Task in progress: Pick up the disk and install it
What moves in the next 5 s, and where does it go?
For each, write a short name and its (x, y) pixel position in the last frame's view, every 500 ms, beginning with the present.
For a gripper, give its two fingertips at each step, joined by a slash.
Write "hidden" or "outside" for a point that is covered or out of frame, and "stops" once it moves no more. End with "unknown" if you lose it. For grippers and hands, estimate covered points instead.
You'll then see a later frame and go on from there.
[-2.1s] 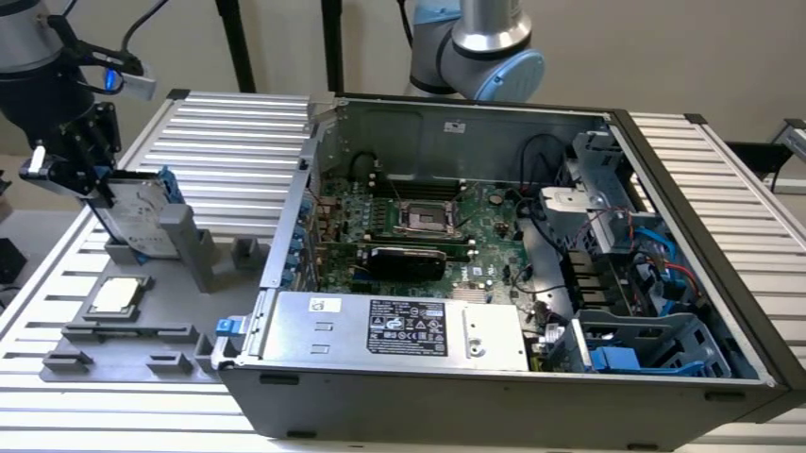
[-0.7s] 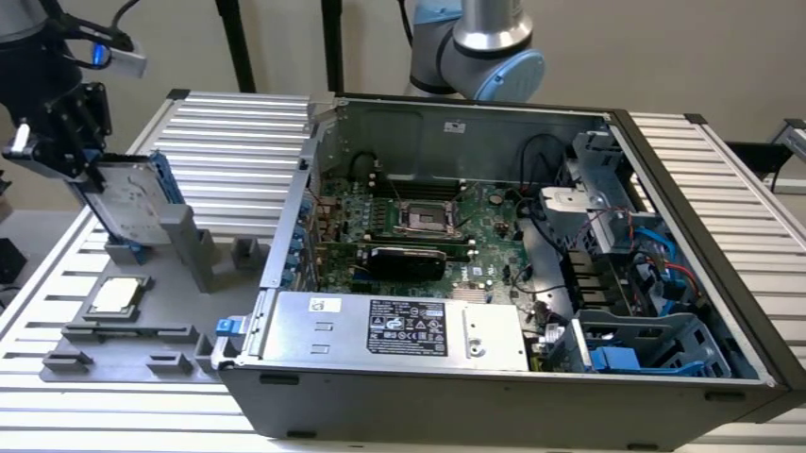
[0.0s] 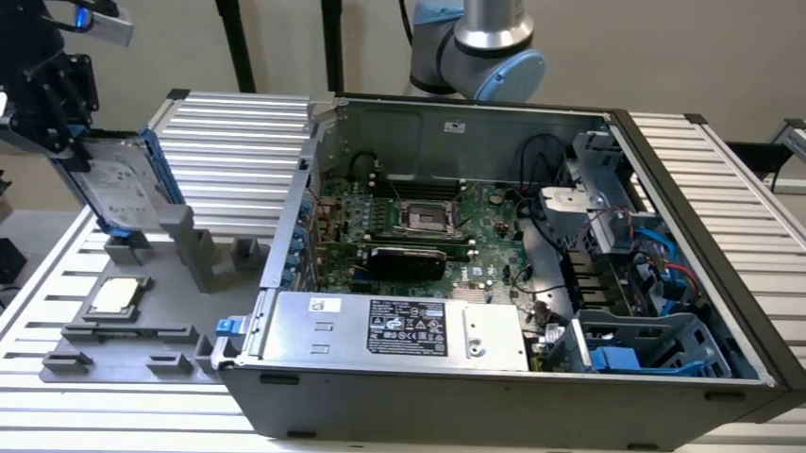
hard disk in blue caddy: (123, 184) (116, 168) (113, 152) (118, 135) (129, 119) (144, 103) (159, 86) (176, 75) (199, 69) (222, 66) (246, 64)
black robot gripper: (79, 171)/(86, 161) (69, 154)/(75, 145) (64, 136)/(70, 127) (66, 117)/(72, 108) (77, 99)/(83, 91) (93, 82)/(99, 74) (110, 64)/(115, 57) (129, 52)/(134, 45) (152, 47)/(156, 40) (177, 44)/(180, 37) (202, 43)/(205, 35)

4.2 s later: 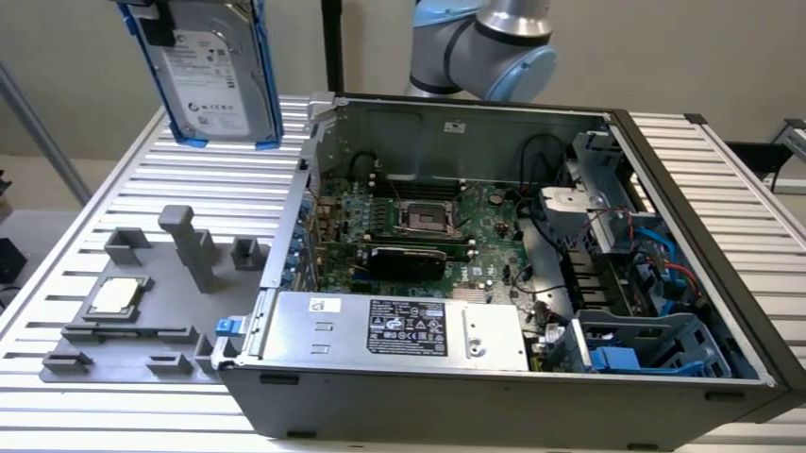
hard disk in blue caddy: (208, 67) (232, 65) (256, 63) (280, 61) (305, 62) (330, 64) (356, 67) (383, 72) (408, 77) (432, 82) (456, 88)
black robot gripper: (161, 45)/(165, 38) (187, 44)/(190, 36) (212, 42)/(215, 35) (238, 41)/(241, 33) (263, 40)/(266, 33) (289, 41)/(291, 34) (316, 45)/(317, 37) (343, 50)/(344, 41) (372, 55)/(371, 46) (396, 60)/(395, 52) (419, 68)/(418, 59)

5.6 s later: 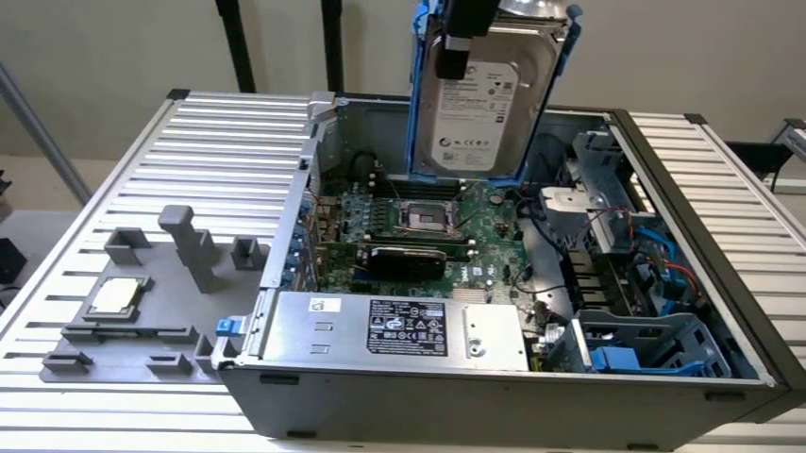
hard disk in blue caddy: (486, 97) (507, 105) (528, 114) (549, 123) (570, 131) (593, 140) (617, 150) (640, 160) (662, 171) (683, 183) (705, 194)
black robot gripper: (450, 78)/(447, 68) (471, 87)/(468, 77) (493, 97)/(489, 86) (515, 106)/(511, 95) (537, 116)/(532, 103) (560, 126)/(554, 114) (585, 138)/(578, 125) (610, 150)/(602, 136) (639, 163)/(630, 148) (668, 176)/(658, 161) (697, 189)/(686, 174)

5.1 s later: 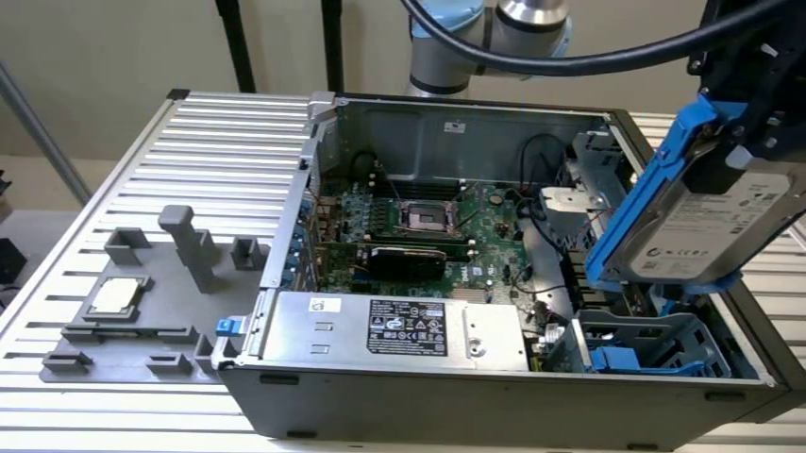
hard disk in blue caddy: (709, 196) (722, 202) (735, 208) (748, 214) (745, 217) (742, 220) (737, 224) (728, 232) (719, 241) (710, 249) (701, 257)
black robot gripper: (703, 191)/(691, 176) (719, 198)/(707, 182) (735, 204)/(722, 189) (752, 210)/(738, 195) (749, 213)/(735, 198) (746, 216)/(733, 200) (742, 220)/(729, 204) (732, 228)/(719, 213) (723, 237)/(710, 222) (713, 246)/(701, 231) (703, 255)/(691, 240)

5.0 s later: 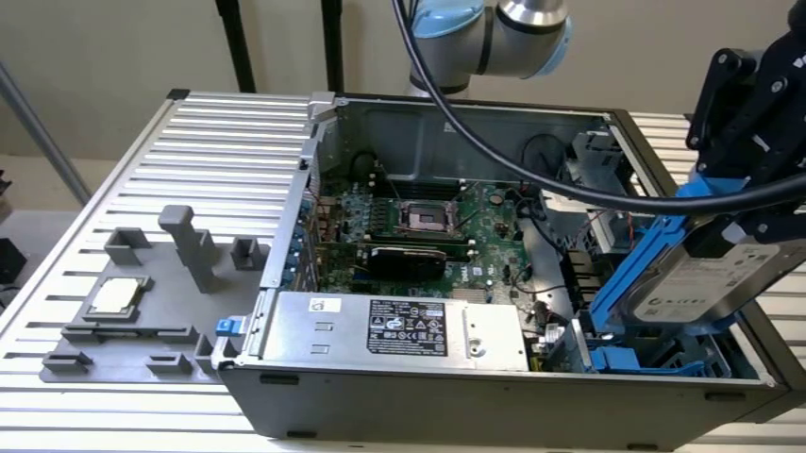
hard disk in blue caddy: (701, 257) (700, 259) (698, 262) (696, 264) (694, 267) (692, 269) (690, 271) (688, 272) (686, 273) stops
black robot gripper: (703, 255)/(691, 240) (701, 259)/(689, 244) (699, 262)/(688, 247) (697, 266)/(686, 251) (695, 269)/(684, 254) (692, 271)/(681, 256) (689, 273)/(679, 258) (687, 275)/(677, 259) stops

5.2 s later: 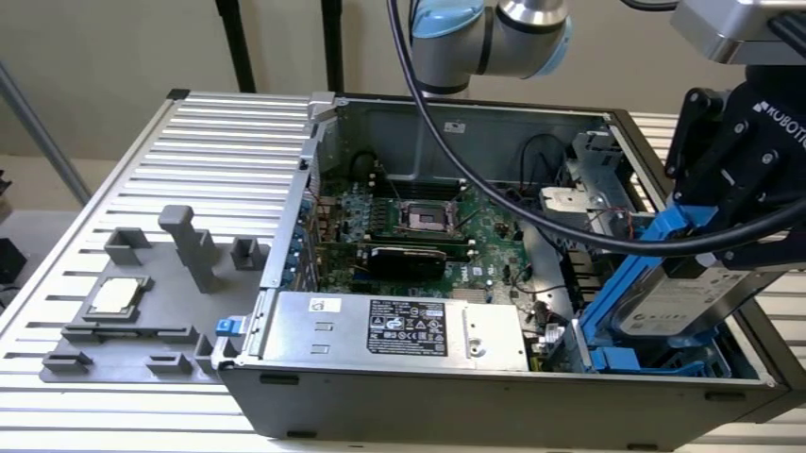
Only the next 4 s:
hard disk in blue caddy: (681, 276) (679, 277) (677, 279) (675, 280) (673, 282) (672, 284) (655, 310) (628, 352) (628, 352)
black robot gripper: (680, 277)/(670, 262) (677, 278)/(667, 263) (674, 279)/(664, 264) (671, 281)/(662, 266) (667, 282)/(659, 267) (667, 284)/(658, 269) (674, 286)/(650, 262) (686, 288)/(637, 249) (702, 288)/(649, 249)

